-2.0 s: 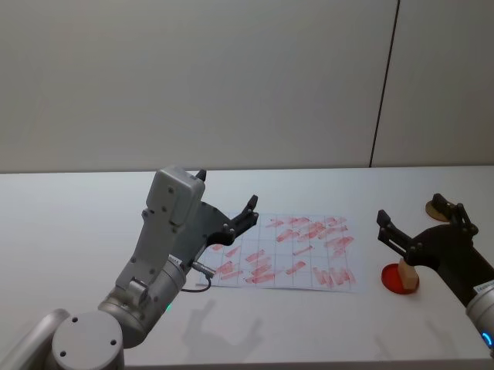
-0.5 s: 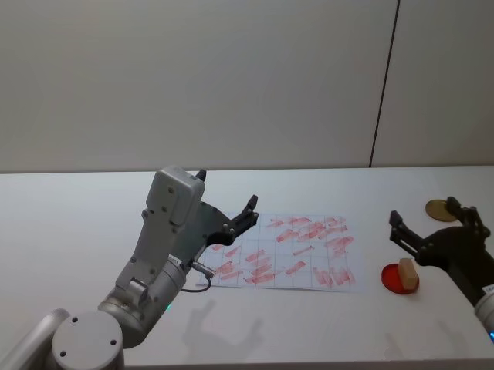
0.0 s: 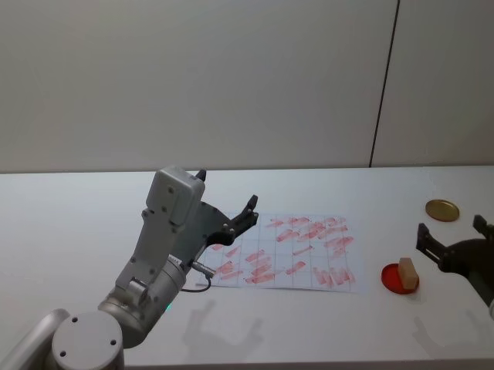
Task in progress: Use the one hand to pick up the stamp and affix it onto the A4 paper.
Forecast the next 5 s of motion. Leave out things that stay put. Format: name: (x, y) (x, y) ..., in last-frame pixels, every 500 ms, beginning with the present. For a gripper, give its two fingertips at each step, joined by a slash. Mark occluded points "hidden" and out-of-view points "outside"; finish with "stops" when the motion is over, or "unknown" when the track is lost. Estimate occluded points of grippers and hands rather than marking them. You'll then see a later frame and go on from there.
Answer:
wooden stamp: (408, 274) (405, 274) (405, 274) (405, 274) (405, 273) (404, 273) (405, 264) (406, 249) (393, 241) (371, 236) (356, 242)
robot's right gripper: (418, 227)/(470, 218) (417, 241)/(466, 237) (399, 257)/(445, 254) (387, 266)/(431, 264) (388, 268)/(414, 267) (394, 270)/(404, 270) (395, 272)/(405, 272) (397, 257)/(407, 257) (390, 219)/(401, 219) (363, 229)/(373, 228) (349, 240)/(359, 239)

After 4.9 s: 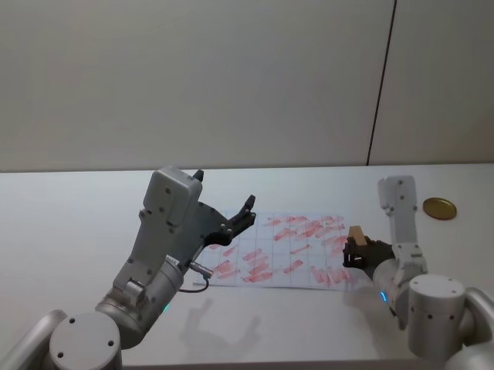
wooden stamp: (357, 241) (351, 247) (348, 250) (348, 253) (347, 254) (348, 251) (354, 234) (376, 234) (399, 235) (413, 243) (411, 262)
robot's right gripper: (350, 240)/(360, 238) (344, 243)/(353, 242) (339, 251)/(349, 249) (338, 254)/(348, 252) (338, 256)/(347, 255) (338, 255)/(348, 254) (341, 218)/(350, 217) (364, 186)/(374, 186) (395, 213)/(405, 213) (406, 245)/(416, 245) (402, 262)/(412, 262)

